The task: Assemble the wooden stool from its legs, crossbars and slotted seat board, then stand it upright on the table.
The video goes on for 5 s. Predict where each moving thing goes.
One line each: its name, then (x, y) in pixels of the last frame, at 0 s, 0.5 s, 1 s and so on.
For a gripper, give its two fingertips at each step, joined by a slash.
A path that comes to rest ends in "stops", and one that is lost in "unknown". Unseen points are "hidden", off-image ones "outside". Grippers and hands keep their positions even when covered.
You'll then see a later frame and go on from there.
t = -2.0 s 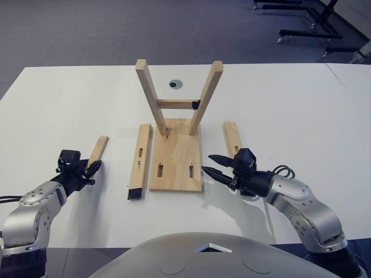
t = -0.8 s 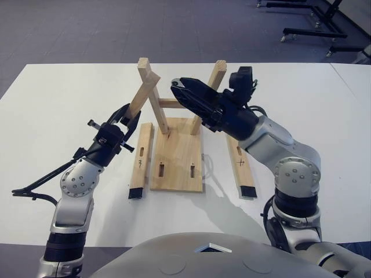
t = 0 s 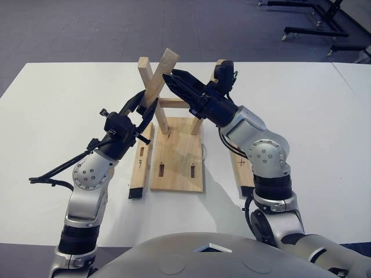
short wooden crossbar: (158, 81) (163, 85) (192, 99) (221, 114) (250, 129) (254, 116) (257, 104) (254, 68) (251, 32) (260, 50) (268, 69)
left gripper: (146, 90)/(158, 98) (151, 93)/(163, 101) (130, 80)/(147, 86) (110, 68)/(131, 70) (89, 56)/(115, 55) (96, 42)/(122, 43) (102, 28)/(130, 31) (117, 31)/(144, 36) (132, 34)/(158, 41) (128, 34)/(154, 41) (123, 34)/(150, 40)
right gripper: (162, 74)/(172, 69) (159, 71)/(171, 68) (188, 86)/(200, 83) (218, 102)/(228, 99) (248, 117)/(257, 115) (252, 105)/(261, 104) (256, 93)/(266, 93) (254, 53)/(267, 54) (253, 12)/(267, 14) (261, 34)/(274, 36) (269, 56)/(281, 58)

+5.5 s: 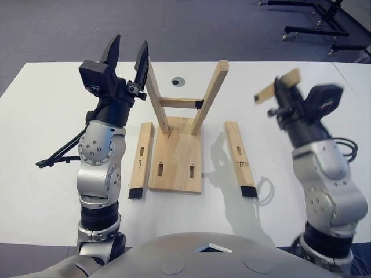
short wooden crossbar: (277, 87) (266, 107) (254, 126) (249, 139) (251, 140) (251, 143) (251, 145) (252, 144) stops
wooden leg marked 4: (239, 158) (239, 158) (239, 158) (240, 159) (243, 160) (244, 162) (245, 164) (245, 163) stops
right gripper: (277, 78)/(288, 79) (264, 97)/(276, 99) (252, 117)/(263, 118) (246, 130)/(257, 130) (248, 132)/(259, 133) (248, 135)/(259, 136) (247, 138)/(258, 138) (243, 144)/(258, 144) (244, 102)/(267, 101) (255, 59)/(282, 59) (250, 62)/(277, 62)

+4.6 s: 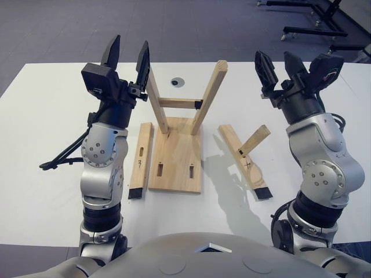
short wooden crossbar: (254, 141) (253, 141) (252, 142) (248, 142) (241, 141) (249, 141) (249, 139) (250, 137) (264, 124) (278, 111) (293, 98)
wooden leg marked 4: (244, 161) (244, 161) (243, 160) (242, 159) (242, 159) (243, 159) (242, 158) (241, 158) (249, 139) (257, 120) (265, 101)
left gripper: (119, 35)/(147, 41) (119, 37)/(146, 43) (119, 39)/(146, 45) (121, 41)/(148, 47) (125, 43)/(152, 50) (118, 51)/(145, 56) (119, 59)/(146, 63) (121, 67)/(147, 69) (118, 61)/(144, 64) (116, 56)/(142, 58) (114, 50)/(140, 52)
right gripper: (257, 51)/(285, 52) (249, 65)/(275, 65) (240, 80)/(265, 78) (231, 90)/(255, 88) (226, 97)/(249, 97) (278, 89)/(302, 92) (256, 133)/(277, 129) (234, 177)/(252, 166) (243, 159)/(260, 152) (251, 142)/(268, 138) (260, 125)/(275, 125)

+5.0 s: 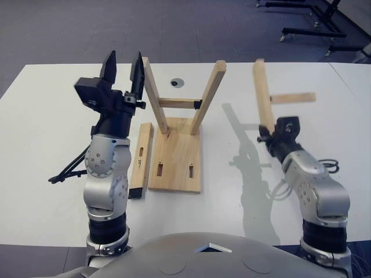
short wooden crossbar: (293, 98) hidden hidden hidden hidden hidden hidden hidden hidden (191, 24) (178, 124)
wooden leg marked 4: (265, 101) (300, 5) (229, 3) (217, 5) (209, 6) (203, 7) (195, 8) (192, 5) (174, 8) (131, 44) (116, 117)
left gripper: (114, 50)/(140, 52) (171, 5)/(179, 3) (187, 0)/(198, 3) (199, 0)/(209, 5) (183, 0)/(196, 2) (173, 0)/(188, 0) (164, 0)/(182, 0) (150, 0)/(167, 0) (129, 2)/(144, 5) (126, 9)/(133, 32) (136, 106)/(135, 129)
right gripper: (260, 125)/(275, 125) (286, 12)/(308, 13) (220, 16)/(245, 8) (212, 25)/(233, 16) (208, 30)/(228, 20) (205, 34)/(223, 24) (202, 37)/(218, 24) (210, 39)/(233, 19) (239, 49)/(285, 21) (264, 68)/(312, 48) (239, 119)/(270, 97)

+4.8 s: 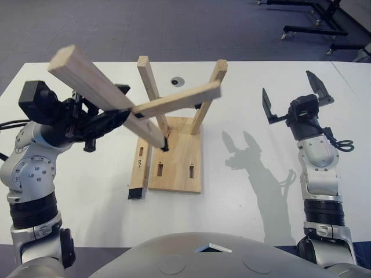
short wooden crossbar: (177, 101) (179, 158) (180, 154) (181, 151) (183, 151) (185, 156) (181, 156) (184, 158) (186, 161) stops
wooden leg marked 4: (109, 100) (126, 144) (133, 143) (138, 143) (140, 145) (142, 150) (139, 150) (141, 154) (143, 158) (145, 162) (145, 161)
left gripper: (130, 87)/(131, 111) (145, 135)/(140, 158) (149, 133)/(145, 155) (152, 133)/(151, 153) (154, 135)/(154, 155) (156, 141)/(156, 162) (153, 141)/(153, 161) (155, 147)/(156, 168) (158, 153)/(159, 174) (156, 156)/(159, 180) (140, 148)/(151, 181)
right gripper: (263, 87)/(307, 71) (203, 167)/(215, 137) (202, 163)/(218, 139) (203, 158)/(221, 139) (206, 154)/(223, 135) (207, 149)/(225, 131) (209, 149)/(227, 133) (209, 147)/(228, 131) (210, 145)/(228, 128) (211, 143)/(230, 127) (215, 144)/(235, 130)

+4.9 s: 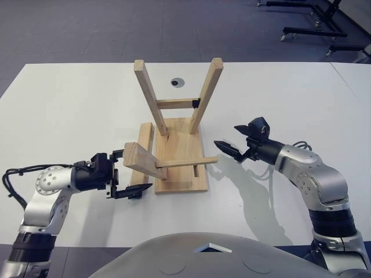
wooden leg marked 3: (140, 160) (140, 160) (140, 160) (140, 160) (140, 160) (136, 161) (127, 157) (120, 150) (113, 141) (121, 120) (152, 85)
left gripper: (143, 151)/(152, 184) (130, 138)/(143, 167) (130, 148)/(145, 169) (131, 151)/(146, 169) (132, 151)/(146, 170) (127, 163)/(142, 173) (113, 161)/(128, 168) (107, 155)/(122, 160) (102, 149)/(117, 152) (108, 132)/(123, 136) (134, 101)/(147, 114)
right gripper: (214, 141)/(234, 127) (217, 153)/(239, 143) (219, 155)/(241, 147) (217, 158)/(240, 149) (215, 160)/(237, 151) (216, 157)/(237, 150) (214, 149)/(237, 144) (215, 144)/(238, 140) (224, 133)/(247, 130) (235, 103)/(258, 101) (236, 52)/(257, 50)

